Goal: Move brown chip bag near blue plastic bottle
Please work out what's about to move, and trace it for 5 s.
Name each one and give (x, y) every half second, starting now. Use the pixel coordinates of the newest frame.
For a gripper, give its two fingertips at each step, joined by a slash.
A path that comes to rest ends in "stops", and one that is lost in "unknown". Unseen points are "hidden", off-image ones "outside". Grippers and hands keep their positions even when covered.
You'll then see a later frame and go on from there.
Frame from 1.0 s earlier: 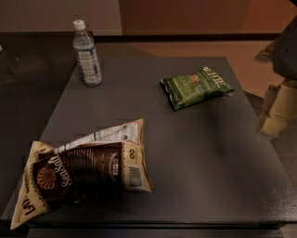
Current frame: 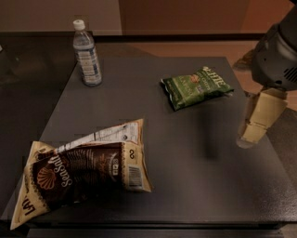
brown chip bag: (83, 170) (83, 170) (83, 170) (83, 170) (83, 170) (83, 170) (83, 170) (81, 169) (76, 167) (83, 148) (87, 125)
robot gripper: (243, 145)/(235, 67) (214, 163)/(204, 85) (181, 178)/(170, 101) (151, 189)/(142, 113) (129, 192)/(124, 118) (118, 199)/(116, 124) (111, 197)/(112, 130) (109, 188)/(111, 137) (111, 171)/(112, 151) (114, 147)/(115, 129) (116, 120)/(115, 103)

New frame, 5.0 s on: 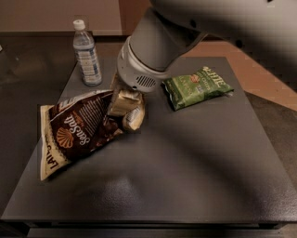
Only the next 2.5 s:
brown chip bag: (87, 125) (91, 109) (94, 93) (100, 87) (103, 84) (107, 87)
robot gripper: (116, 120)/(115, 103) (117, 102)/(116, 87) (118, 84)/(116, 70) (121, 79)/(119, 65) (123, 76)/(121, 64) (123, 80)/(116, 60)

